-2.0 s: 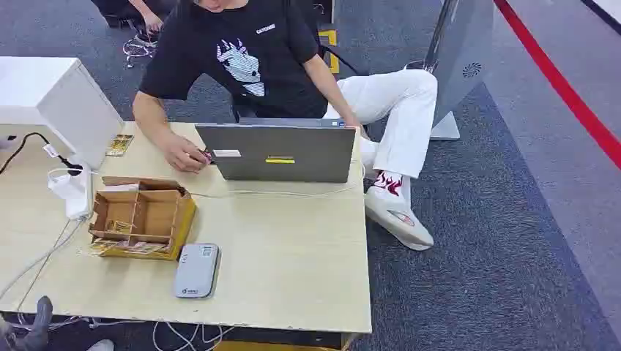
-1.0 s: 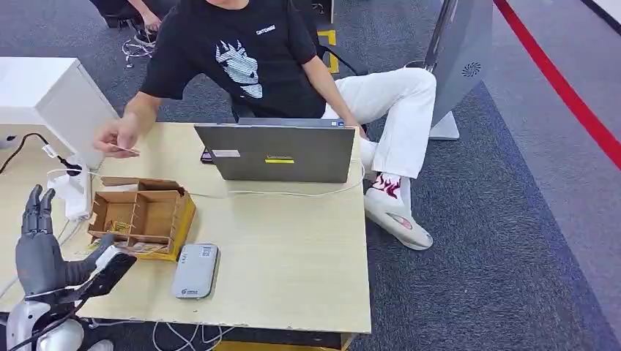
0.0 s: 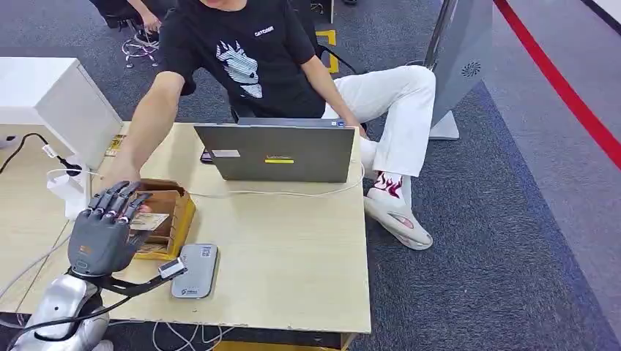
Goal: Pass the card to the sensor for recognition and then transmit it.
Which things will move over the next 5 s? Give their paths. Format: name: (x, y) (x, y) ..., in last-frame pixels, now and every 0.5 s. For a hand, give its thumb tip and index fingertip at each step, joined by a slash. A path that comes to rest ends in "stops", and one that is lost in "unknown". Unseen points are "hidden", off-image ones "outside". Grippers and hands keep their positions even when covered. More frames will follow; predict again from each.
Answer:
small printed card: (146, 221) (145, 217) (173, 234) (180, 252) (174, 258) (172, 256) (171, 245) (168, 223) (159, 208) hidden hidden
left grey robot hand: (147, 232)/(149, 195) (146, 223)/(146, 210) (176, 239)/(175, 227) (189, 255)/(188, 243) (179, 261)/(179, 249) (178, 259)/(177, 247) (177, 248)/(176, 237) (171, 227)/(171, 216) (160, 213)/(160, 201) (158, 219)/(157, 196) (163, 236)/(160, 194)
human hand on the left: (145, 208)/(125, 215) (130, 207)/(111, 213) (166, 146)/(158, 154) (157, 146)/(150, 155) (157, 152)/(151, 162) (159, 152)/(153, 162) (156, 153)/(147, 168) (147, 159)/(128, 189) (137, 180)/(116, 199) (130, 197)/(109, 207) (124, 207)/(103, 218)

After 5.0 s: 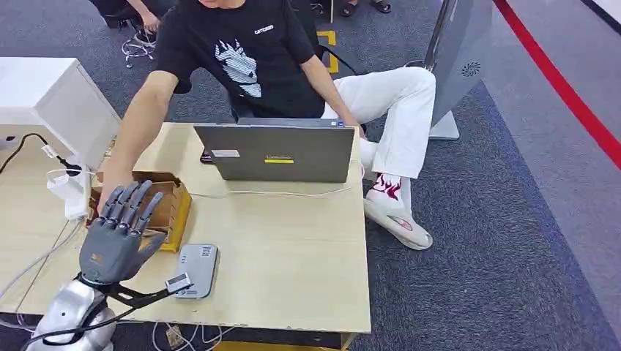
small printed card: hidden hidden hidden (144, 243) (143, 243) (143, 243) (136, 237) (130, 230) (115, 207) (66, 115) (89, 124)
left grey robot hand: (163, 236)/(160, 194) (145, 241)/(140, 197) (128, 247)/(119, 200) (116, 252)/(105, 203) (126, 254)/(119, 205) (136, 256)/(132, 208) (128, 247)/(128, 208) (121, 237)/(124, 208) (104, 211)/(111, 190) (51, 117)/(58, 99) (56, 117)/(49, 79)
human hand on the left: (124, 207)/(103, 218) (152, 184)/(136, 194) (180, 161)/(170, 169) (203, 144)/(199, 152) (207, 152)/(207, 165) (212, 159)/(215, 178) (212, 159)/(216, 178) (212, 159)/(216, 178) (192, 153)/(190, 172) (92, 122)/(58, 145) (89, 119)/(89, 134)

